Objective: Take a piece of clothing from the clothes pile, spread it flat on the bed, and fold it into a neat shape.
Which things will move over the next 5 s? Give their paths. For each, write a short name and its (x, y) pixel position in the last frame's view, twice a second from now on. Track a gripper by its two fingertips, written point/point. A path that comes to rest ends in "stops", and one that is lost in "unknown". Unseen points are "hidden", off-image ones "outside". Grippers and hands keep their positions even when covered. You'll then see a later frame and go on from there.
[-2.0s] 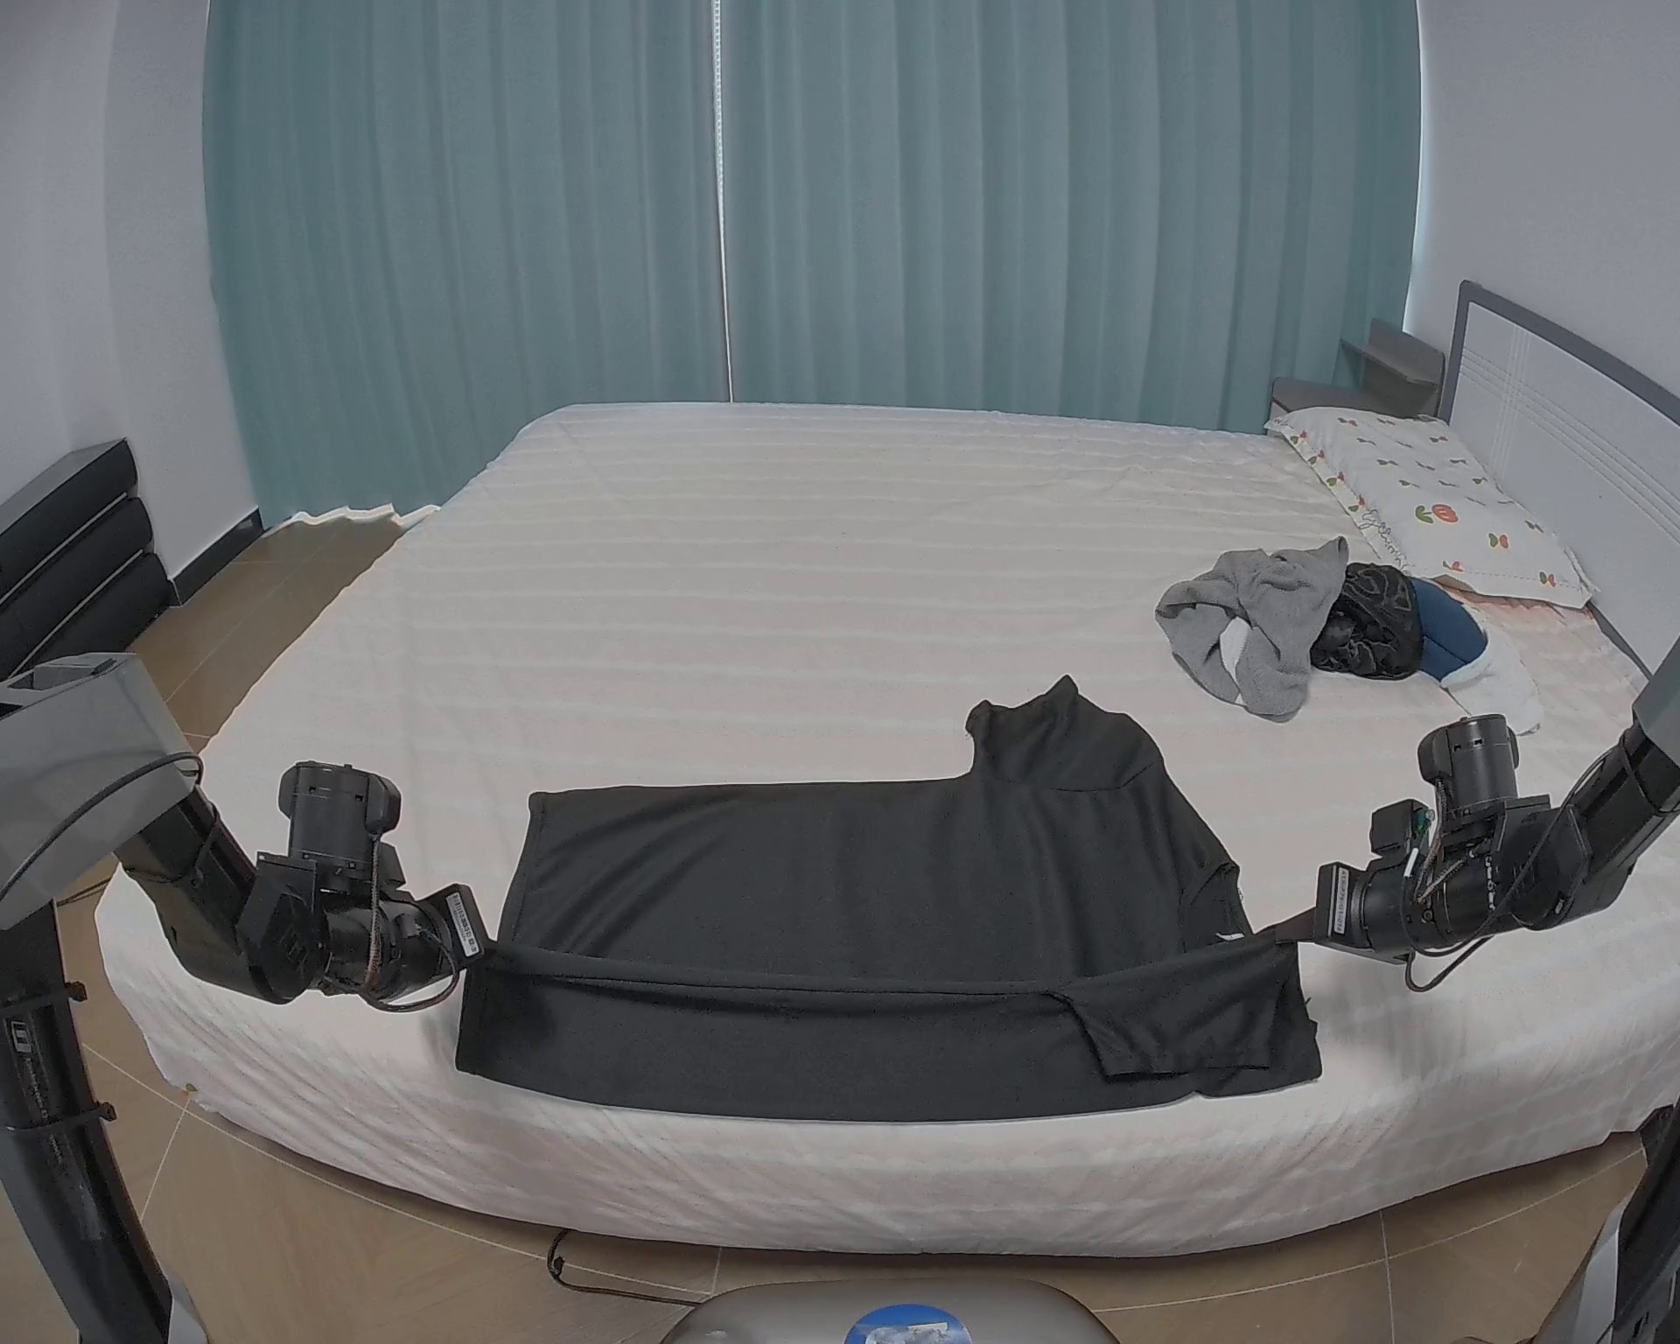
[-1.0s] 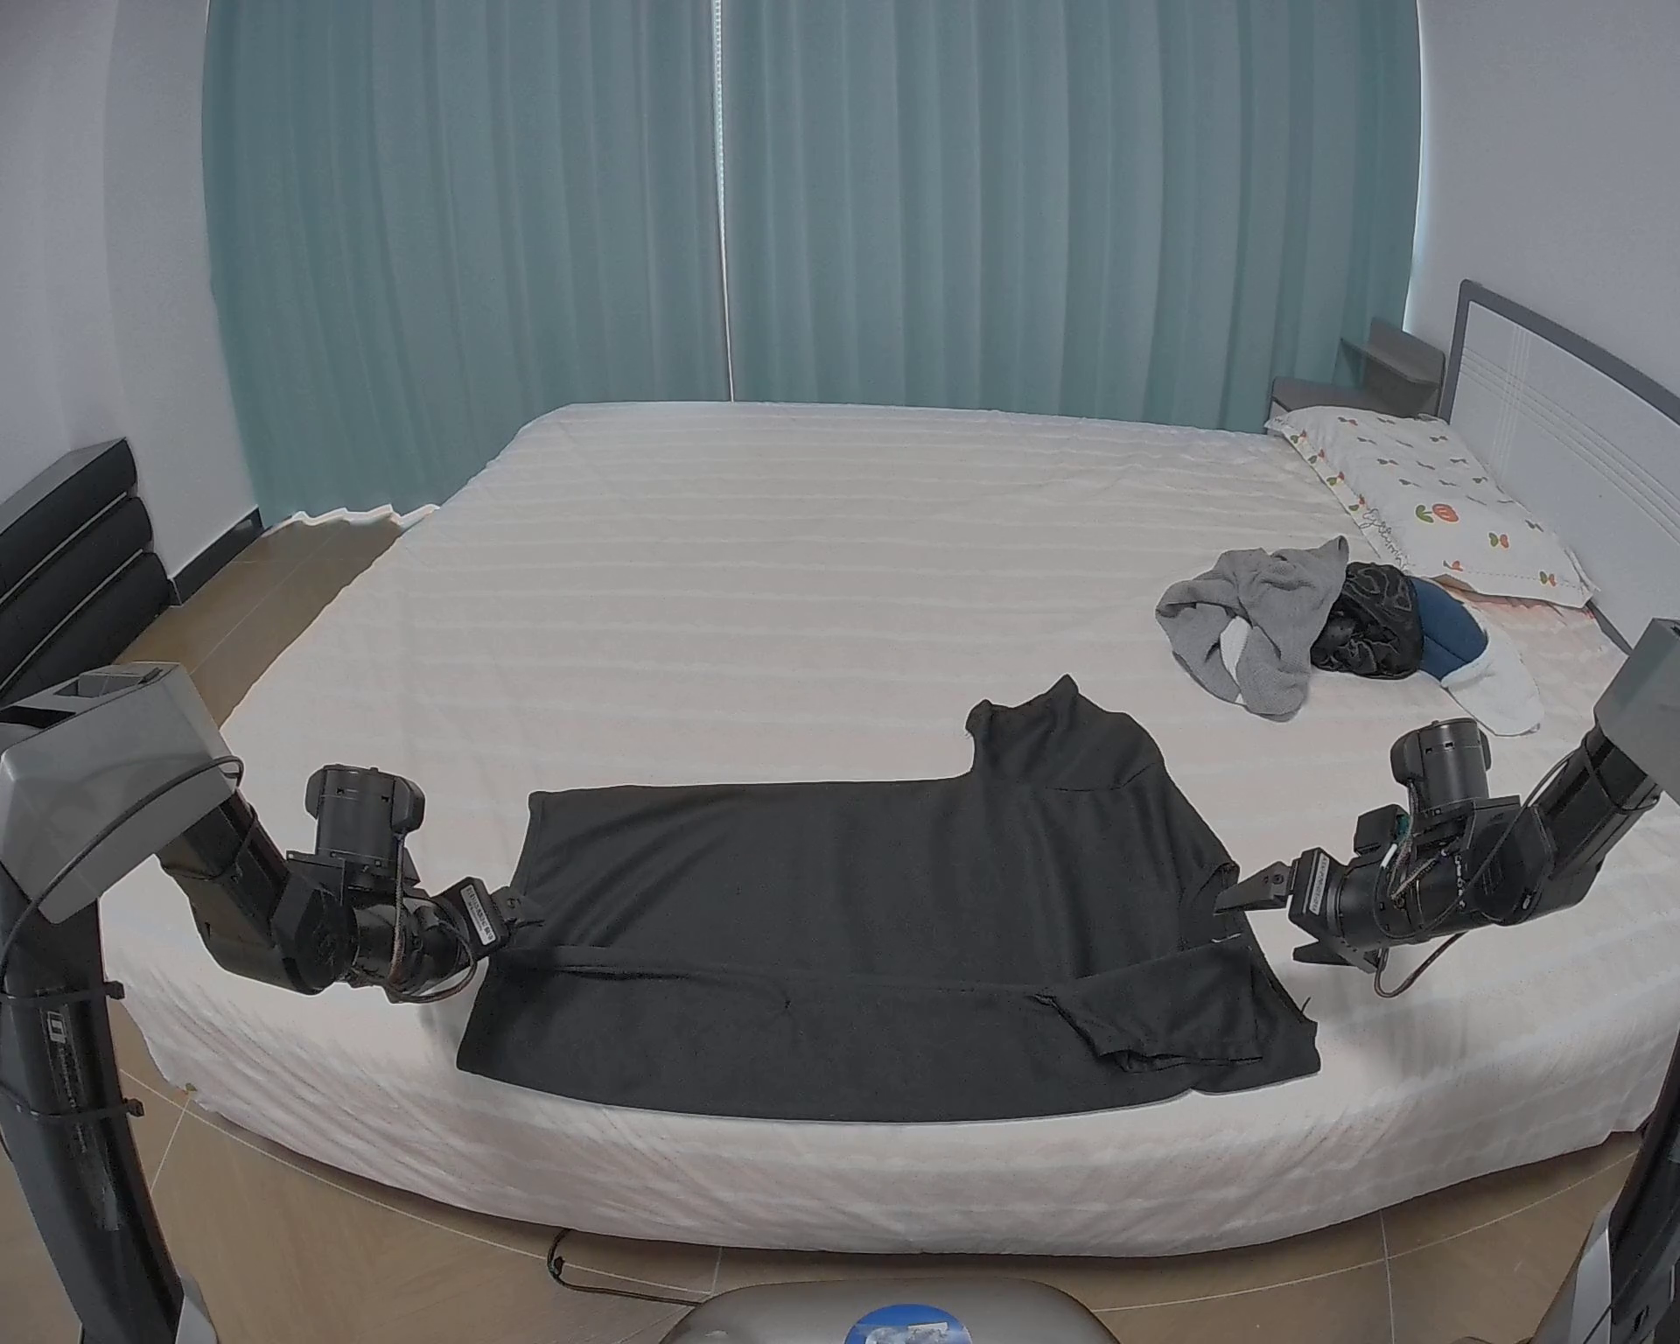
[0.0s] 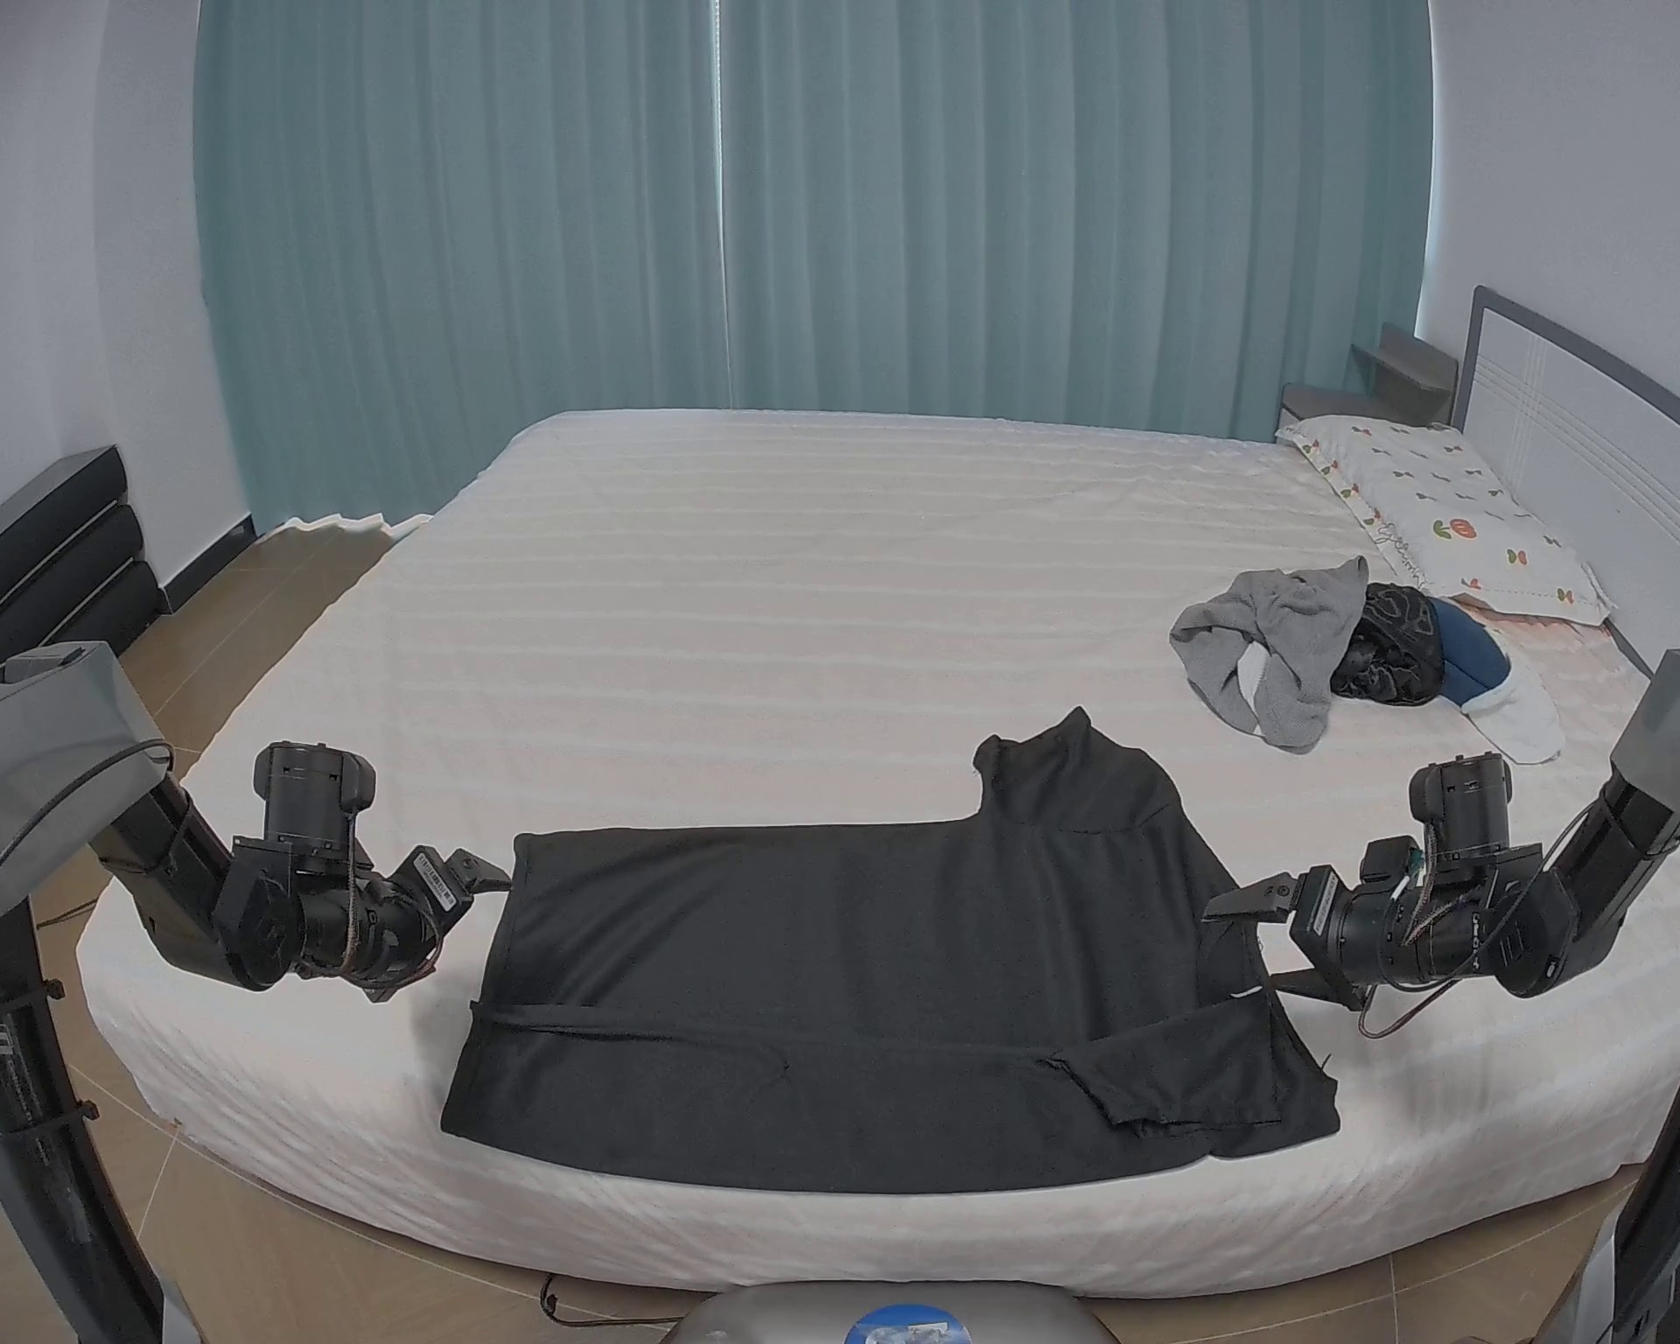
robot's left gripper: (433, 969)/(507, 889) (474, 1031)/(562, 958) (486, 1052)/(579, 988) (450, 996)/(522, 912) (457, 1006)/(537, 937) (470, 975)/(556, 938) (466, 999)/(550, 1003) (477, 1026)/(560, 1030) (462, 1027)/(539, 1011) (475, 1015)/(553, 997) (472, 1014)/(547, 970)
robot's right gripper: (1212, 902)/(1274, 969) (1213, 917)/(1276, 983) (1210, 922)/(1274, 987) (1210, 923)/(1273, 988) (1214, 926)/(1278, 990) (1215, 929)/(1280, 991) (1216, 925)/(1280, 984) (1216, 928)/(1280, 987) (1226, 933)/(1290, 990) (1223, 975)/(1293, 1017) (1223, 976)/(1292, 1018)

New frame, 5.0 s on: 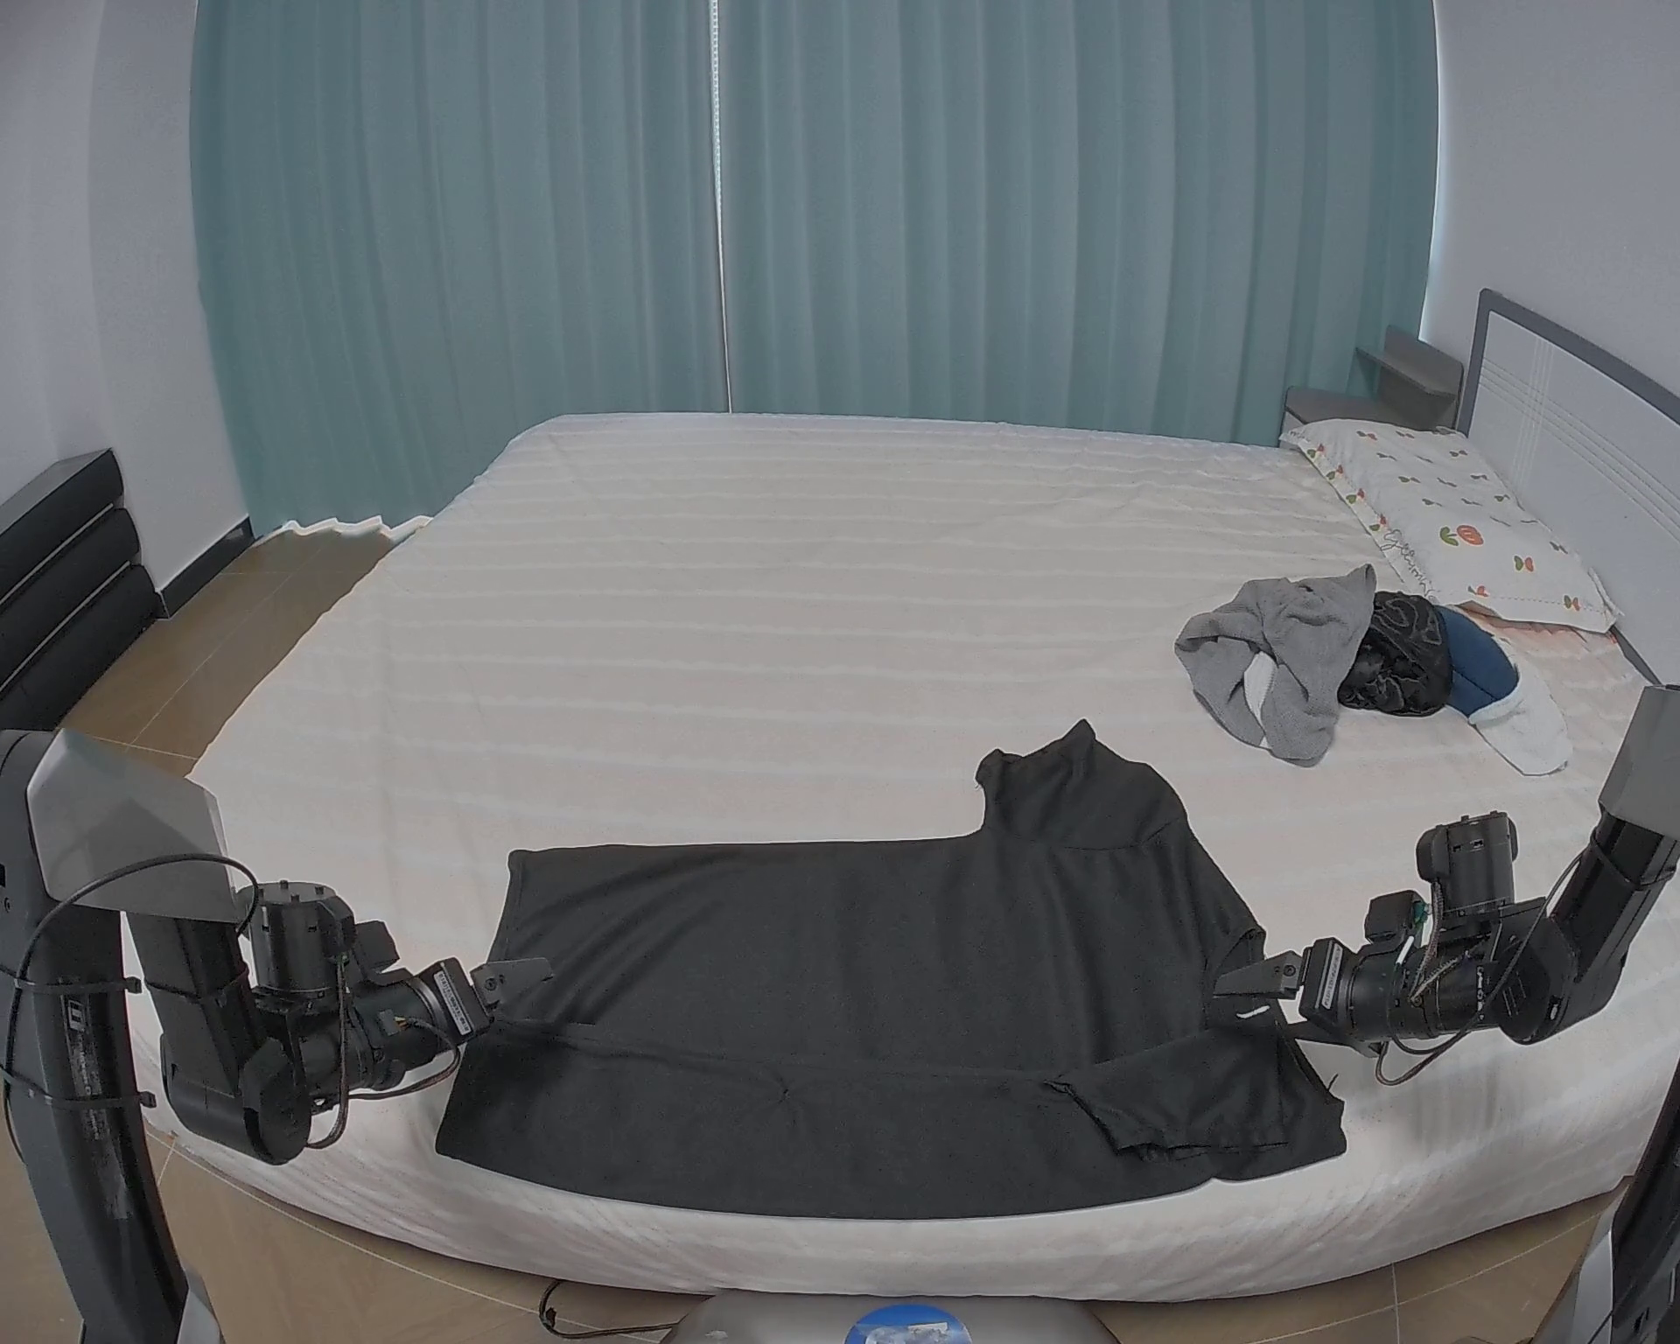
robot's left gripper: (472, 1014)/(547, 970) (459, 993)/(533, 921) (463, 1025)/(542, 954) (484, 1012)/(525, 978) (491, 1018)/(497, 1014) (468, 1003)/(473, 1000) (462, 999)/(467, 995) (465, 1003)/(470, 999) (461, 1002)/(466, 998) (468, 1001)/(472, 997) (480, 1004)/(494, 992)
robot's right gripper: (1223, 976)/(1292, 1018) (1222, 976)/(1292, 1018) (1222, 976)/(1292, 1018) (1222, 976)/(1292, 1018) (1223, 977)/(1293, 1019) (1229, 949)/(1300, 985) (1214, 966)/(1282, 1000) (1232, 997)/(1254, 1004) (1252, 1001)/(1256, 1002) (1270, 955)/(1274, 957) (1265, 968)/(1268, 970)

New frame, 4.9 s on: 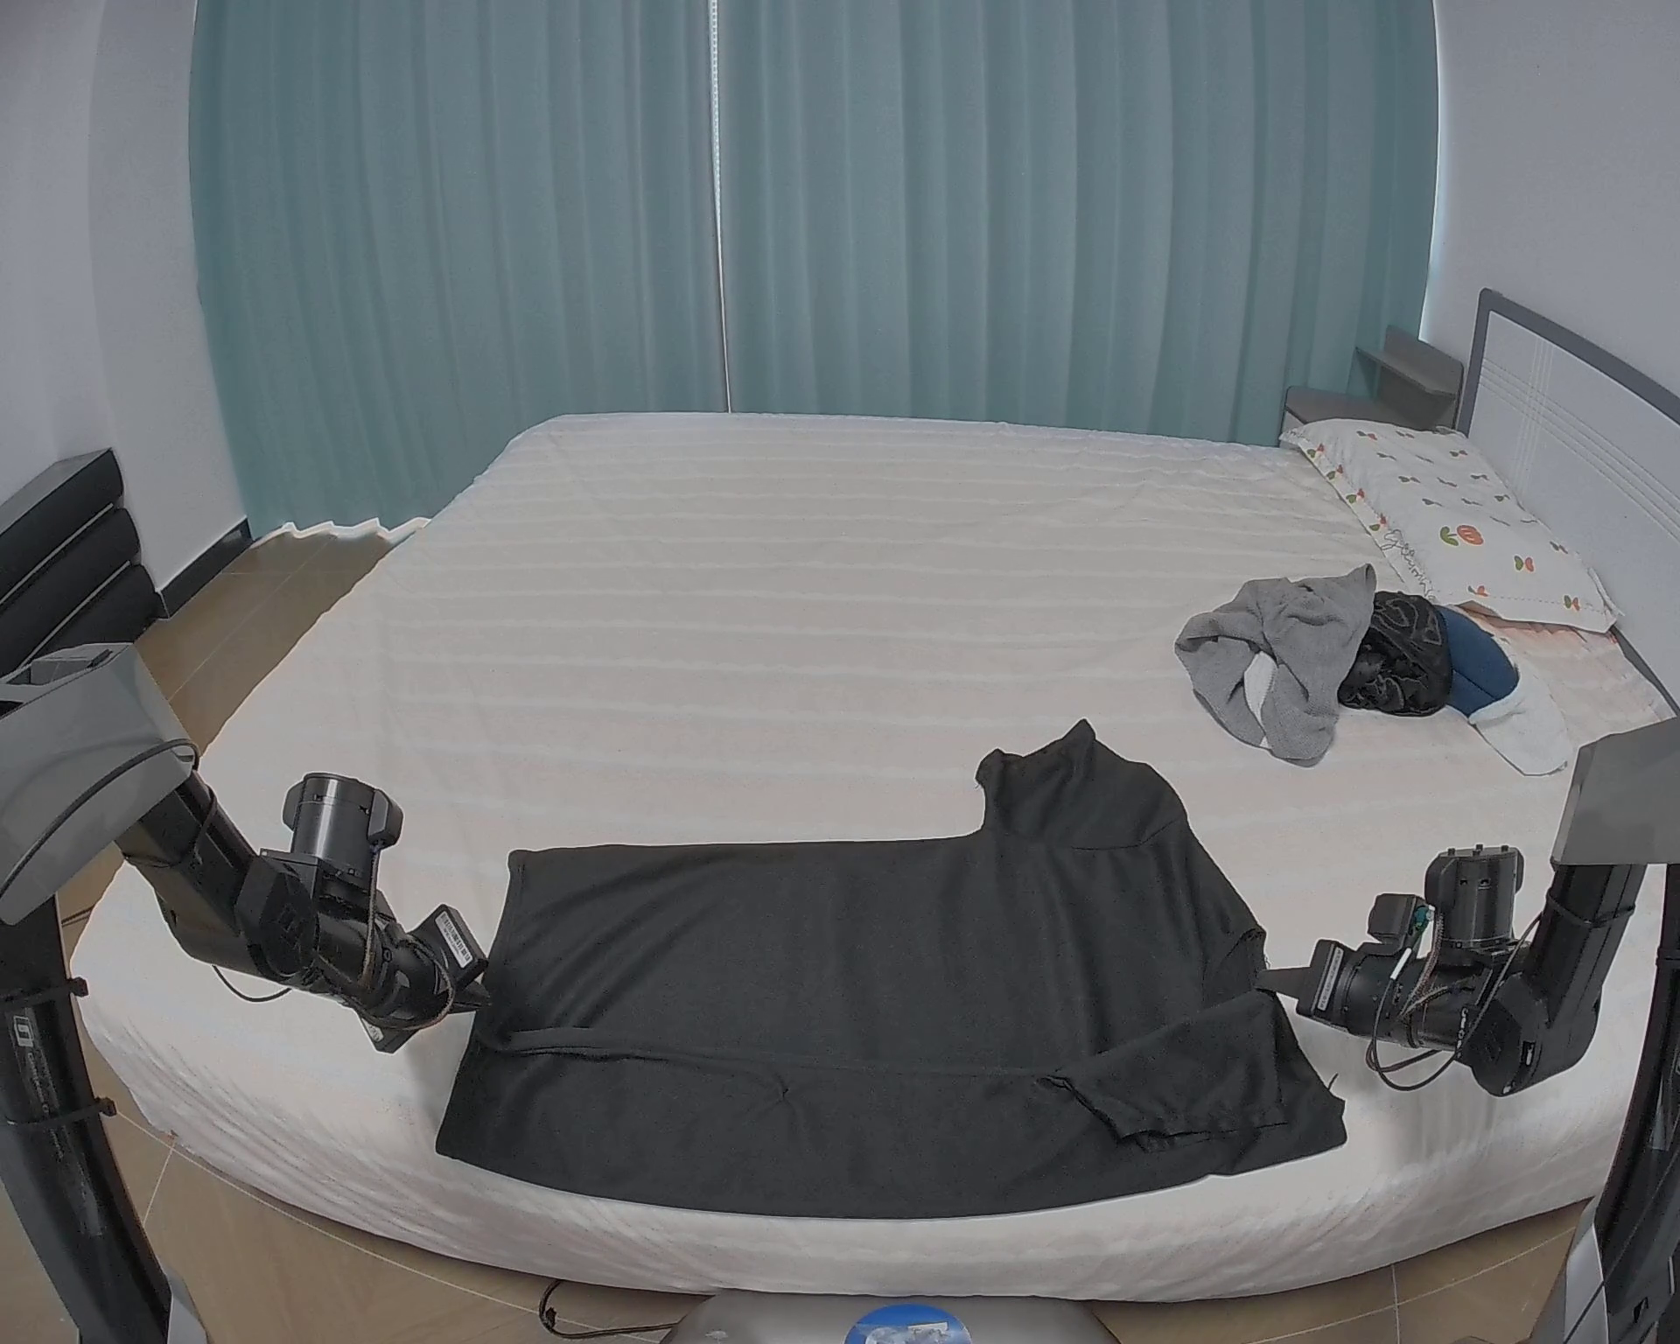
robot's left gripper: (483, 1002)/(488, 998) (460, 1033)/(542, 961) (502, 1029)/(549, 994) (496, 1022)/(501, 1018) (468, 1023)/(474, 1018) (438, 1048)/(444, 1044) (415, 1091)/(421, 1087) (417, 1095)/(423, 1091) (456, 1064)/(462, 1060) (475, 1056)/(483, 1052) (422, 1071)/(514, 1004)
robot's right gripper: (1265, 967)/(1269, 969) (1264, 971)/(1268, 973) (1263, 972)/(1266, 973) (1265, 970)/(1268, 972) (1277, 949)/(1280, 950) (1328, 969)/(1331, 970) (1357, 968)/(1360, 969) (1358, 964)/(1361, 965) (1297, 939)/(1300, 941) (1253, 946)/(1258, 948) (1213, 922)/(1277, 956)

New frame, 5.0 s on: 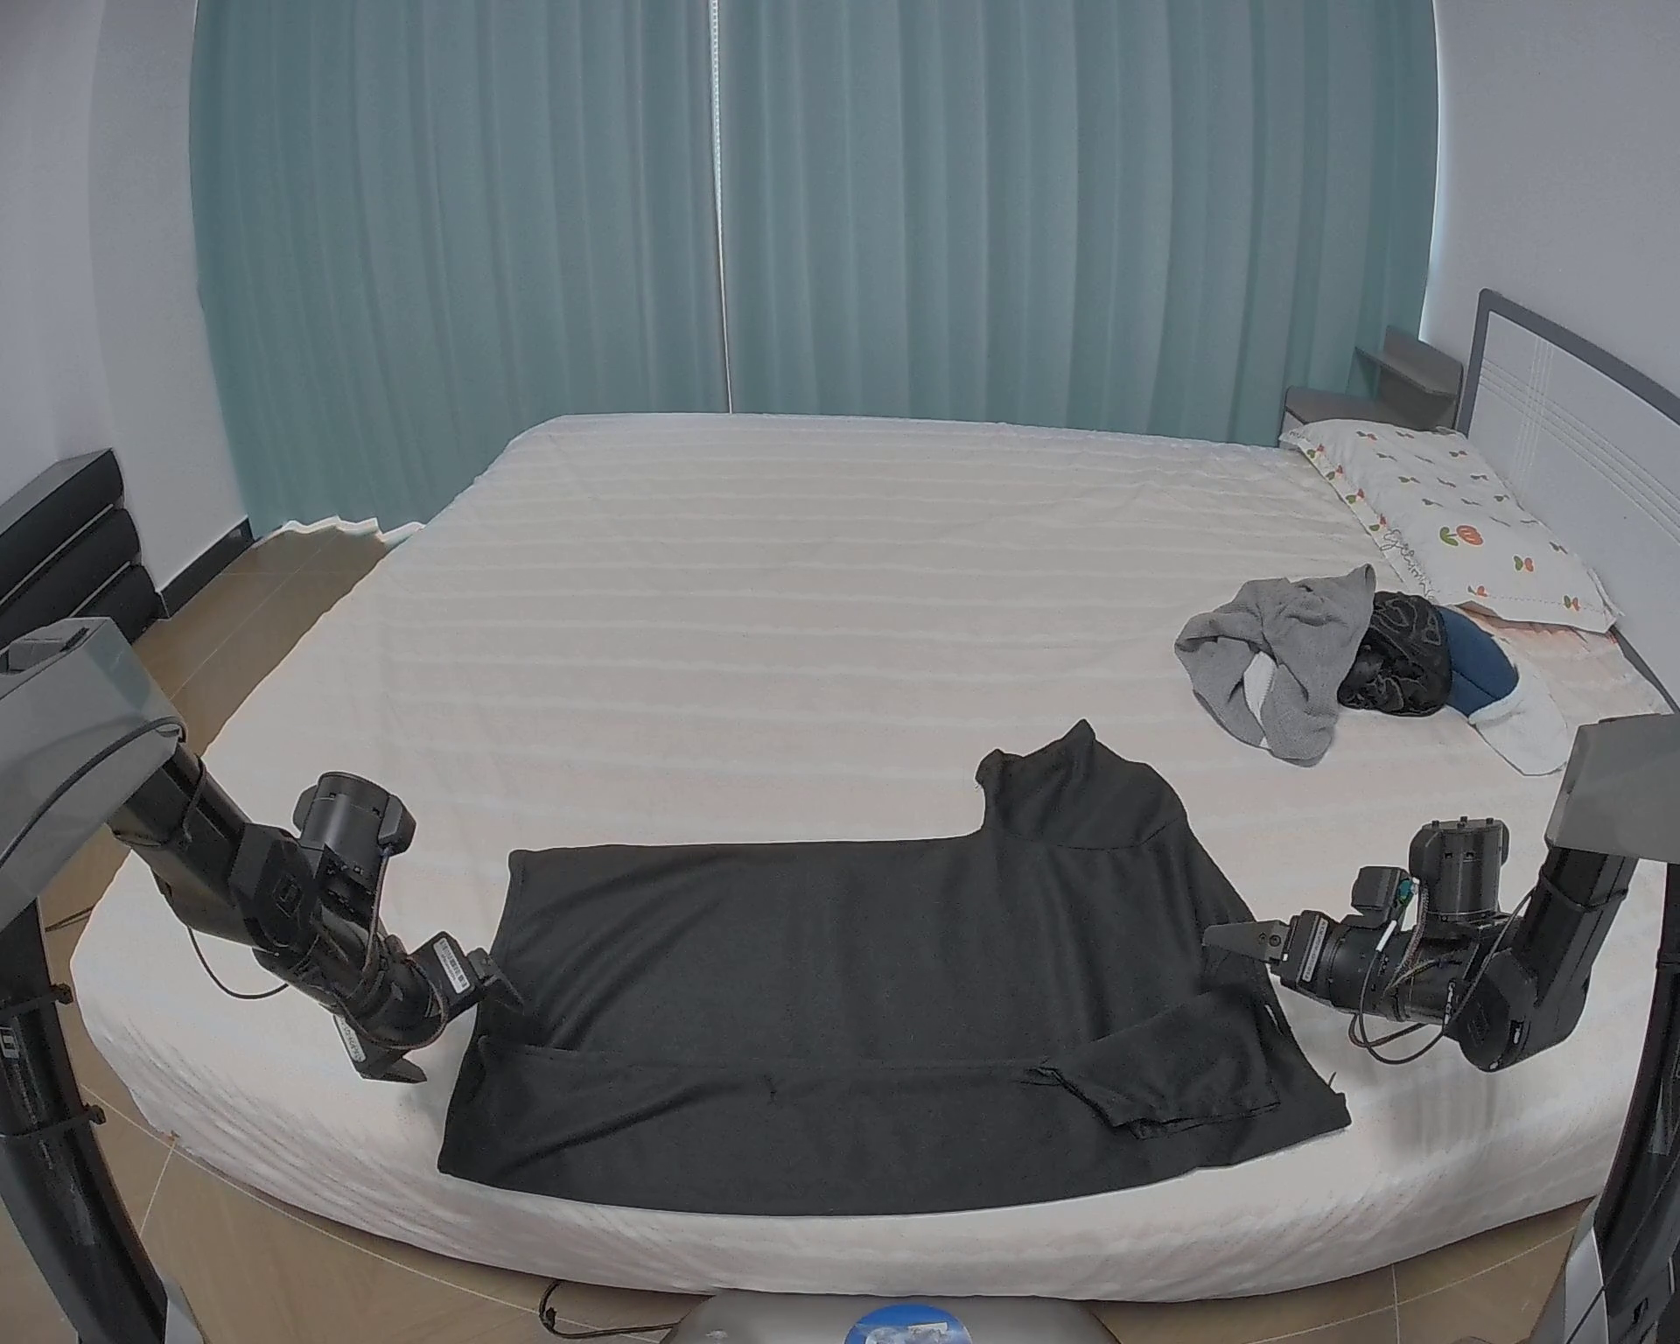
black T-shirt: (911, 1005) (911, 1018) (911, 1043) (911, 1058) (911, 1058) (910, 1057) (908, 1055) (904, 1051) (898, 1041) (892, 1030) (890, 1025)
robot's left gripper: (422, 1071)/(514, 1004) (424, 1030)/(504, 950) (432, 964)/(510, 882) (476, 904)/(550, 833) (497, 914)/(571, 856) (519, 890)/(523, 886) (502, 866)/(507, 861) (497, 861)/(501, 856) (495, 858)/(499, 853) (479, 833)/(483, 828) (467, 817)/(471, 812)
robot's right gripper: (1213, 922)/(1277, 956) (1223, 900)/(1280, 944) (1224, 899)/(1282, 942) (1220, 905)/(1278, 947) (1218, 898)/(1276, 940) (1196, 840)/(1260, 883) (1143, 763)/(1216, 804) (1116, 763)/(1188, 801) (1156, 784)/(1160, 786) (1195, 742)/(1199, 745) (1202, 731)/(1206, 734)

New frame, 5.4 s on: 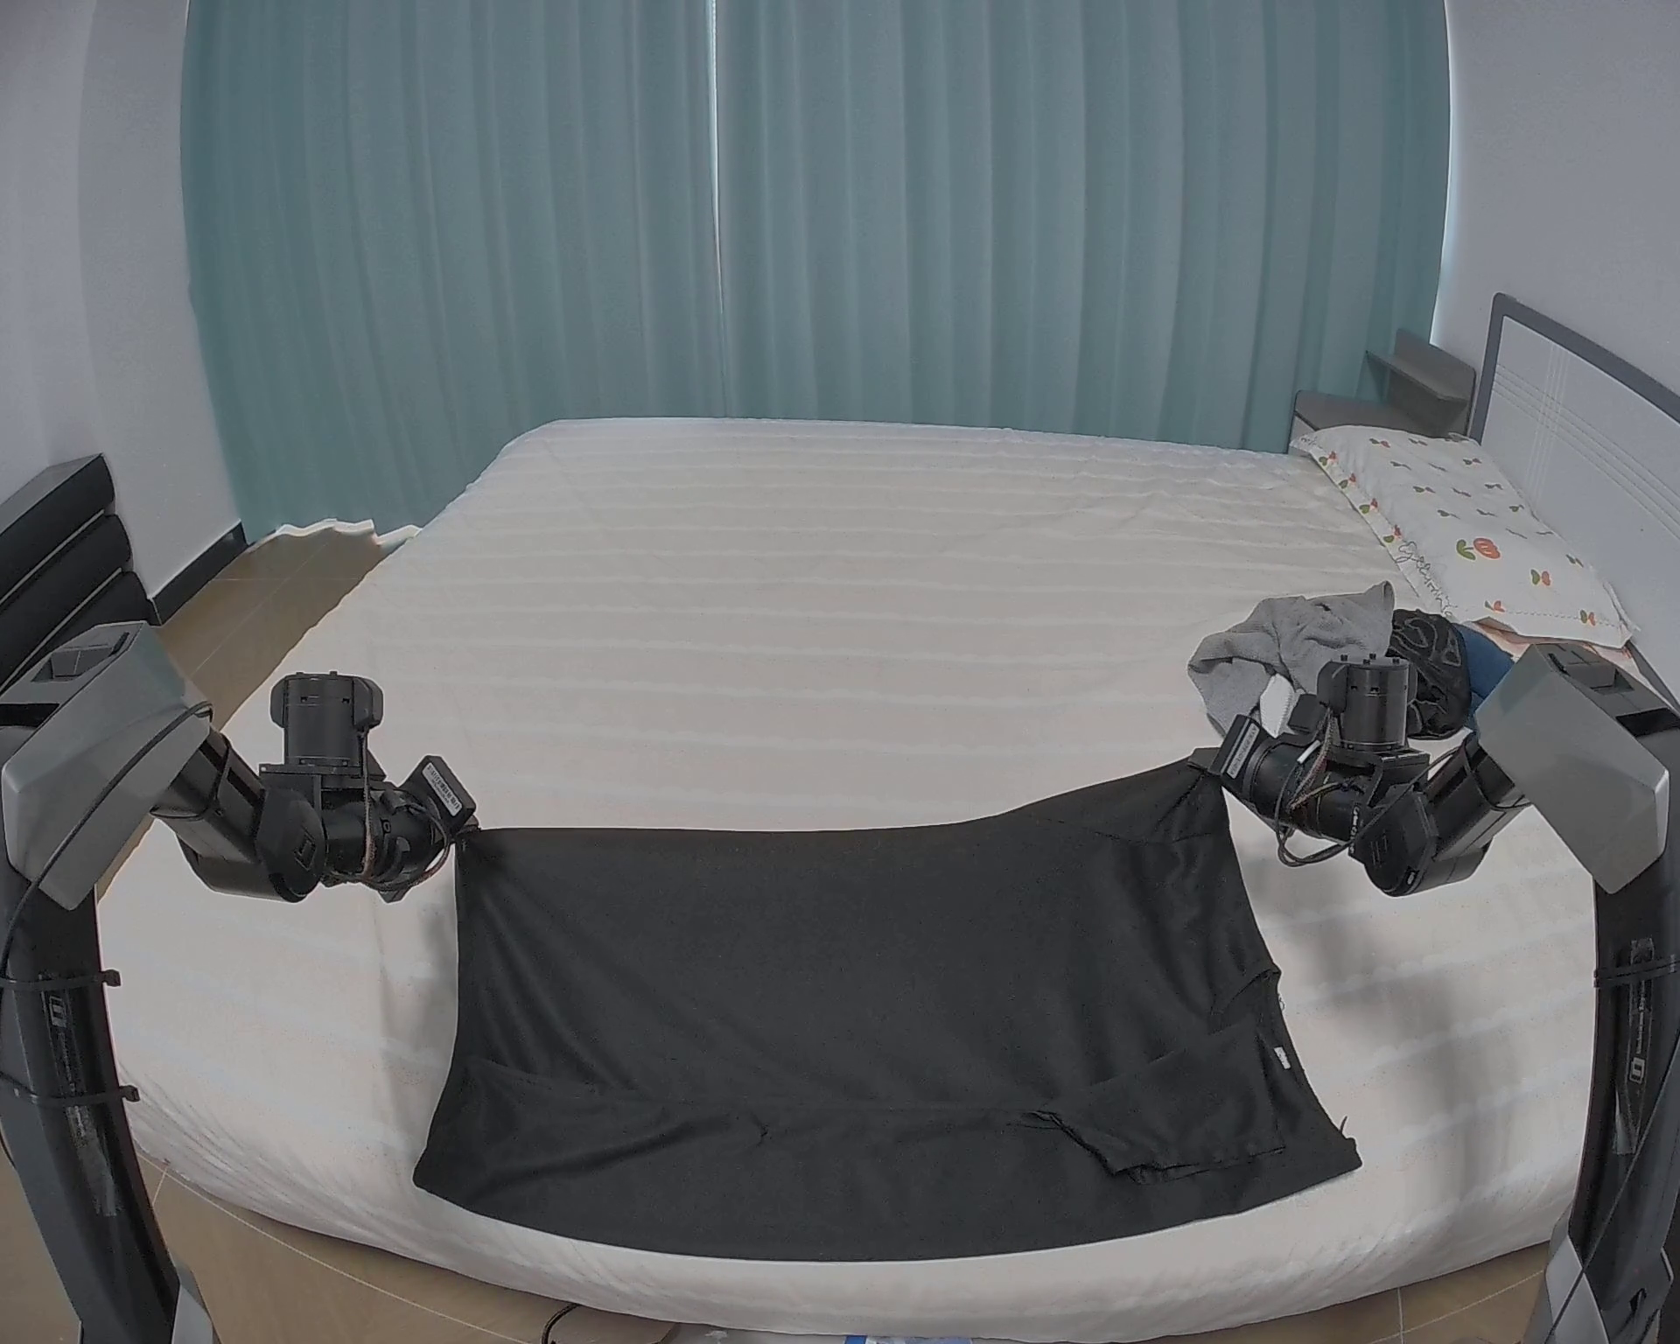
black T-shirt: (890, 1024) (887, 1013) (892, 1032) (890, 1071) (895, 1090) stops
robot's left gripper: (468, 830)/(472, 826) (472, 811)/(477, 806) (469, 856)/(474, 852) (451, 922)/(456, 919) (460, 1006)/(466, 1004) (431, 1048)/(516, 1024) (423, 1002)/(507, 942) (446, 968)/(522, 901) (499, 969)/(512, 958) (473, 946)/(477, 942) (460, 930)/(464, 926)
robot's right gripper: (1207, 745)/(1210, 748) (1227, 737)/(1230, 740) (1235, 771)/(1238, 774) (1260, 877)/(1263, 880) (1258, 955)/(1262, 956) (1232, 978)/(1284, 990) (1234, 898)/(1296, 945) (1228, 900)/(1288, 955) (1231, 903)/(1290, 959) (1231, 904)/(1290, 960) (1225, 884)/(1282, 945)

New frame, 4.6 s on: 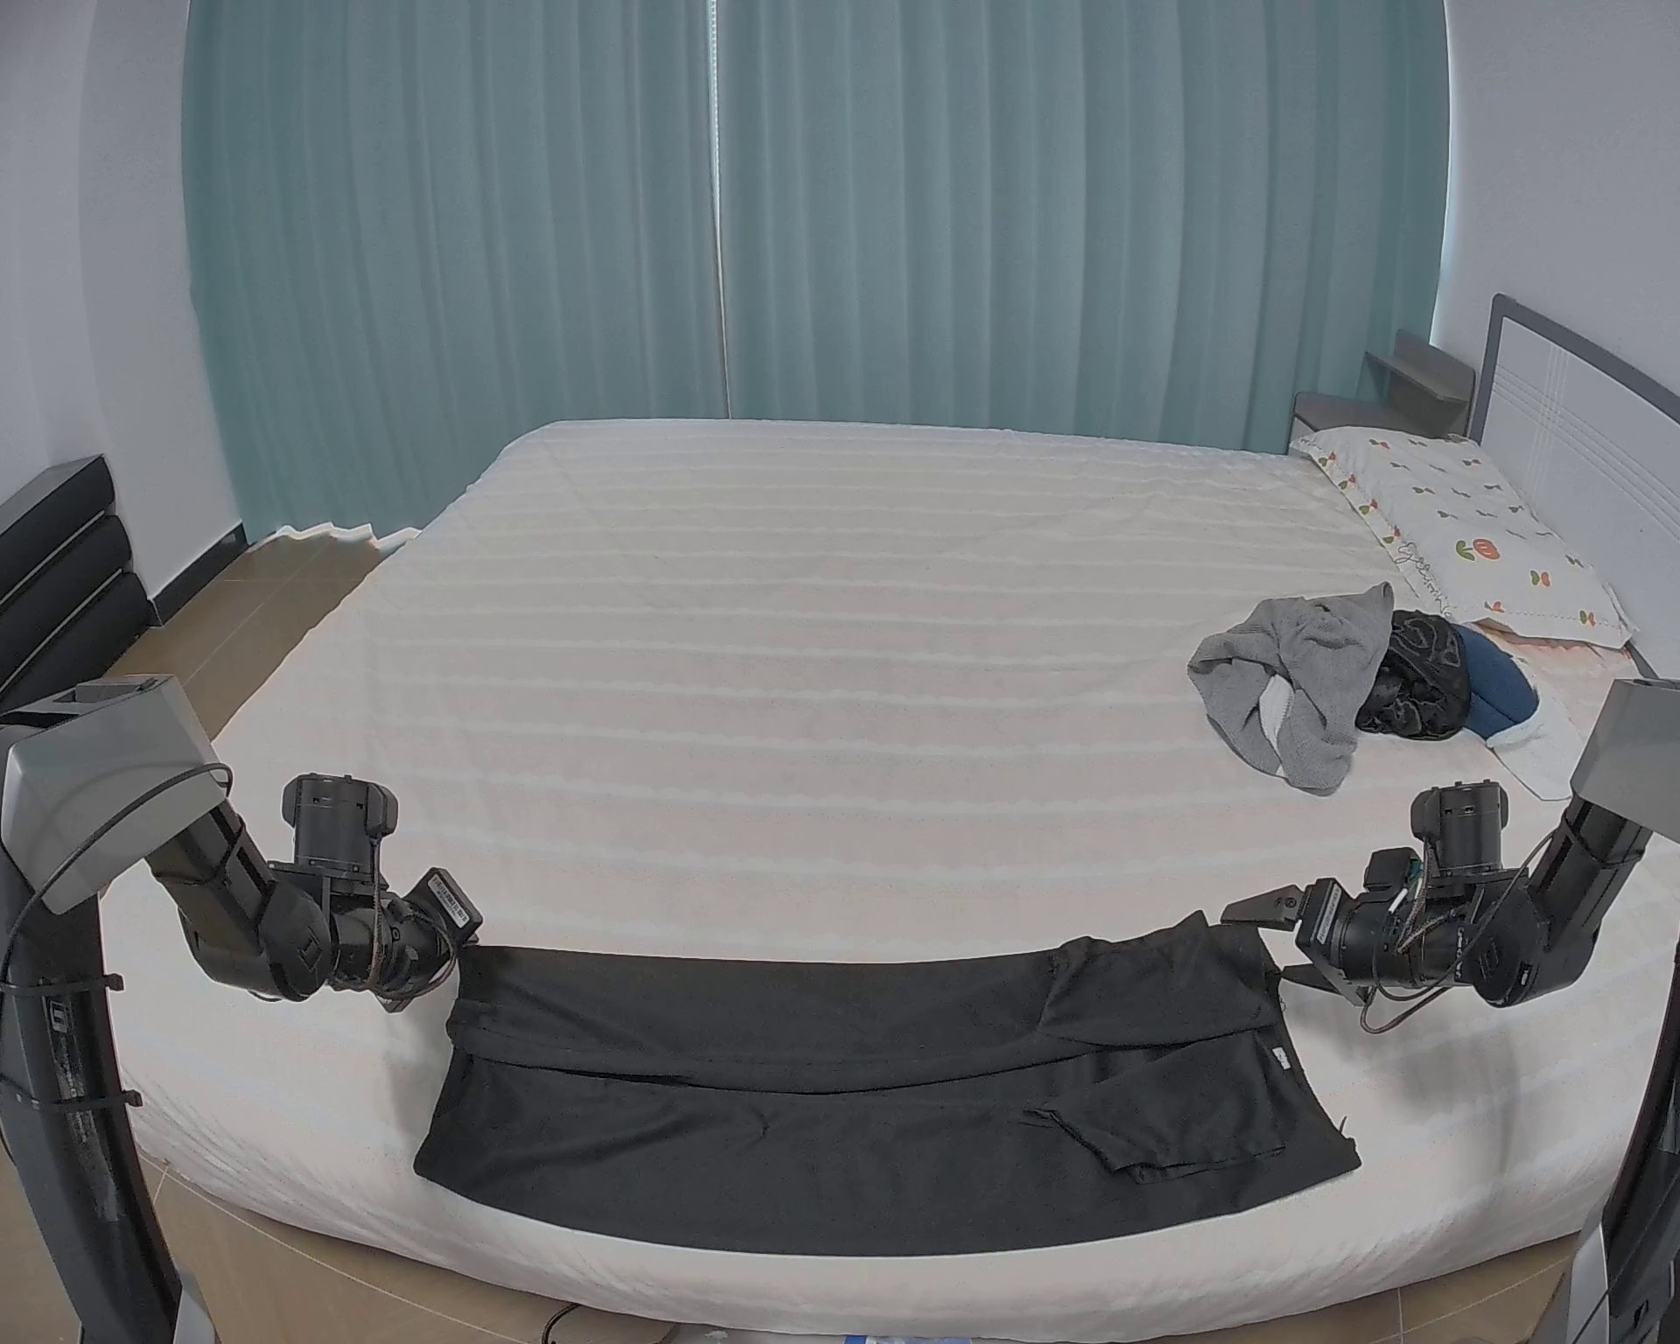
black T-shirt: (890, 1087) (887, 1087) (887, 1086) (887, 1084) (889, 1086) (890, 1087) (890, 1076) (890, 1059) (890, 1044) stops
robot's left gripper: (467, 937)/(471, 933) (459, 930)/(463, 926) (460, 936)/(464, 932) (459, 932)/(463, 928) (446, 949)/(479, 912) (421, 993)/(490, 917) (426, 1008)/(494, 928) (454, 1031)/(532, 976) (467, 1041)/(546, 996) (489, 1044)/(521, 1032) (470, 1038)/(475, 1036)
robot's right gripper: (1230, 902)/(1289, 958) (1222, 885)/(1280, 946) (1244, 916)/(1249, 921) (1261, 910)/(1264, 914) (1240, 894)/(1278, 937) (1244, 884)/(1301, 949) (1245, 894)/(1304, 957) (1237, 901)/(1297, 963) stops

